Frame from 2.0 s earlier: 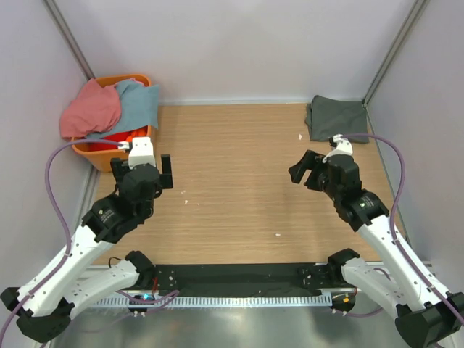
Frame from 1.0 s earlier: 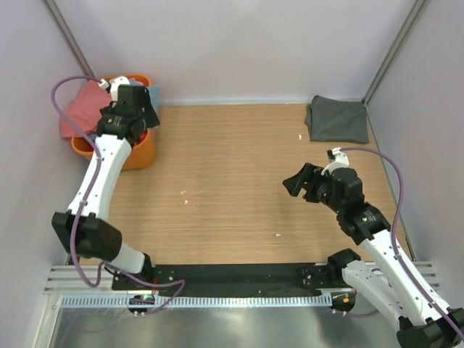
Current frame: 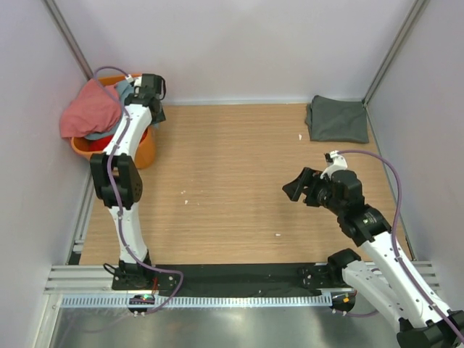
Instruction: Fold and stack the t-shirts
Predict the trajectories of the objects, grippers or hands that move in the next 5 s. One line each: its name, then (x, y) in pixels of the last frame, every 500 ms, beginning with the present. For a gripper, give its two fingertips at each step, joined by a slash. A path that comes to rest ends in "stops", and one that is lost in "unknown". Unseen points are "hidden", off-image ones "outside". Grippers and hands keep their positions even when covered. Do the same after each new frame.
blue-grey t-shirt: (129, 110) (128, 108) (128, 106) (130, 100) (132, 93) (132, 103) (133, 113) (134, 113) (133, 110) (128, 93) (128, 77)
salmon pink t-shirt: (91, 112) (90, 112) (89, 112) (87, 113) (85, 115) (88, 114) (91, 113) (91, 113) (89, 114) (81, 116) (75, 122)
robot's left gripper: (141, 125)/(155, 121) (147, 119)/(150, 118) (134, 104)/(137, 103) (139, 103)/(139, 103) (173, 37)/(174, 37) (166, 81)/(196, 79) (155, 152)/(181, 149) (145, 162)/(166, 151) (161, 149)/(164, 147) (153, 77)/(153, 77) (136, 1)/(136, 1)
robot's right gripper: (284, 187)/(303, 190) (283, 188)/(302, 191) (283, 190)/(302, 193) (283, 190)/(302, 193) (287, 189)/(306, 193) (283, 183)/(302, 187) (272, 191)/(290, 194) (274, 197)/(292, 199) stops

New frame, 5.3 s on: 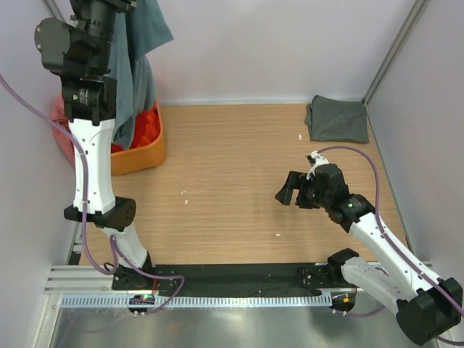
blue-grey t-shirt: (128, 67) (151, 130) (163, 162) (159, 159) (199, 140) (306, 128) (326, 155) (309, 161) (302, 171) (298, 180) (299, 180)
salmon pink t-shirt: (71, 127) (75, 127) (77, 127) (77, 127) (81, 131) (90, 138) (90, 138) (84, 136) (79, 134) stops
orange plastic basket: (123, 125) (126, 124) (128, 123) (128, 123) (129, 124) (132, 125) (132, 125) (124, 125) (116, 126) stops
dark grey folded t-shirt: (337, 120) (337, 120) (337, 120) (337, 120) (337, 120) (345, 119) (357, 120) (358, 124) stops
red t-shirt: (124, 130) (127, 125) (129, 123) (129, 123) (131, 124) (135, 125) (133, 126) (124, 127) (115, 128) stops
robot's left gripper: outside (200, 3)/(212, 4) (145, 131)/(173, 123) (134, 180)/(162, 171) (131, 188)/(158, 179) (134, 188)/(160, 179) (159, 159)/(184, 152) (180, 138)/(201, 132) (155, 143)/(176, 135) (153, 157)/(179, 151) (151, 188)/(177, 183)
robot's right gripper: (277, 196)/(296, 198) (283, 189)/(304, 193) (235, 189)/(256, 189) (215, 178)/(235, 178) (238, 169)/(239, 169) (348, 128)/(348, 128) (301, 153)/(301, 153) (305, 158)/(305, 158) (263, 197)/(265, 197) (291, 133)/(317, 138) (299, 159)/(319, 165)

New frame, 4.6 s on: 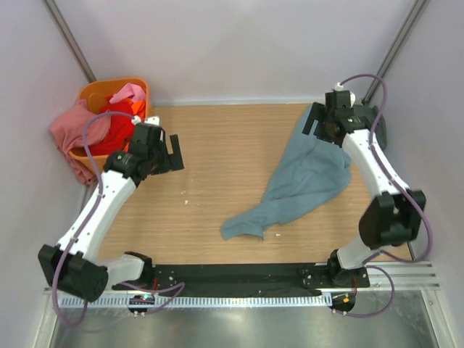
blue-grey t-shirt: (299, 179) (299, 180) (248, 193) (249, 189) stops
robot's left gripper: (155, 168)/(181, 163) (149, 191)/(175, 187) (145, 194)/(170, 190) (135, 194)/(160, 188) (131, 194)/(156, 187) (130, 194)/(155, 186) stops
robot's right gripper: (307, 132)/(330, 140) (287, 166)/(305, 172) (246, 156)/(266, 157) (343, 97)/(349, 101) (335, 105)/(350, 111) (339, 111)/(352, 115) (344, 118)/(344, 118) (331, 114)/(331, 114) (317, 111)/(338, 115) (328, 109)/(349, 114) (317, 118)/(338, 122)

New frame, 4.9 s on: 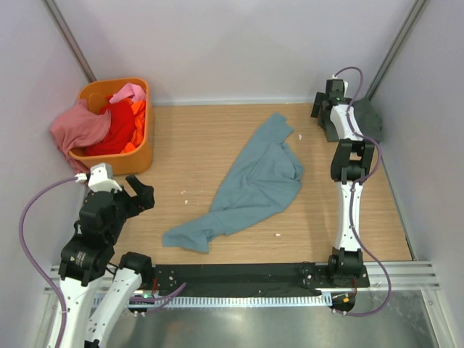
robot's left gripper: (128, 195)/(152, 186) (127, 195)/(151, 186) (126, 195)/(150, 186) (126, 195)/(150, 186) (125, 195)/(148, 186) (125, 195)/(149, 186) (125, 195)/(149, 186) (132, 193)/(155, 185) (171, 209)/(195, 204) (165, 250)/(186, 241) (179, 235)/(179, 235)
robot's right gripper: (318, 117)/(338, 121) (325, 118)/(341, 122) (341, 120)/(342, 121) (325, 121)/(345, 125) (339, 110)/(340, 111) (335, 134)/(335, 134) (335, 141)/(335, 141) (315, 122)/(333, 129) (273, 181)/(292, 183) (279, 193)/(299, 196) (278, 208)/(297, 213)

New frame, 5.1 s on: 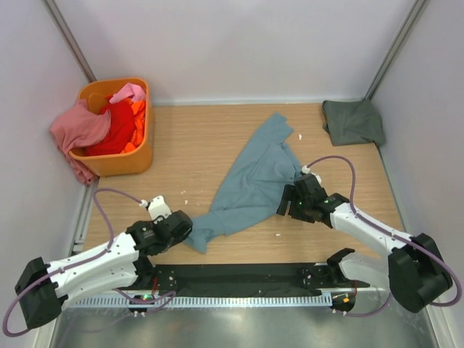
blue-grey t-shirt: (249, 186) (249, 185) (254, 163) (261, 183) (262, 190) (262, 190) (257, 192) stops
robot's left gripper: (179, 232)/(179, 232) (172, 208)/(172, 208) (155, 163)/(155, 163) (174, 197)/(174, 197) (172, 199)/(172, 199) (170, 199)/(170, 199) (143, 186)/(143, 186) (150, 192)/(150, 192) (153, 191)/(153, 191) stops
robot's right gripper: (278, 211)/(296, 216) (277, 204)/(277, 204) (283, 109)/(295, 111) (283, 173)/(301, 174) (266, 215)/(282, 213) (276, 207)/(276, 207) (318, 184)/(319, 184) (309, 177)/(332, 181) (304, 208)/(319, 214) (304, 214)/(312, 219) (307, 208)/(307, 208)

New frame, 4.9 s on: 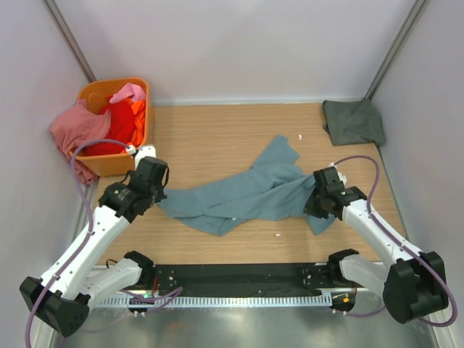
blue-grey t-shirt: (255, 194) (254, 176) (250, 178) (231, 177) (221, 181) (254, 188) (264, 186) stops
robot's left gripper: (155, 191)/(155, 191) (144, 154)/(144, 154) (96, 131)/(96, 131) (67, 85)/(67, 85) (15, 119)/(15, 119) (162, 37)/(162, 37) (180, 125)/(202, 124) (182, 144)/(208, 144) (193, 202)/(211, 199) (193, 213)/(206, 209) (201, 223)/(207, 221)
robot's right gripper: (306, 211)/(306, 211) (350, 128)/(350, 128) (401, 134)/(401, 134) (426, 85)/(426, 85) outside (353, 66)/(353, 66) (315, 109)/(339, 114) (280, 99)/(303, 103) (229, 118)/(242, 116) (216, 124)/(226, 122) (208, 124)/(218, 122)

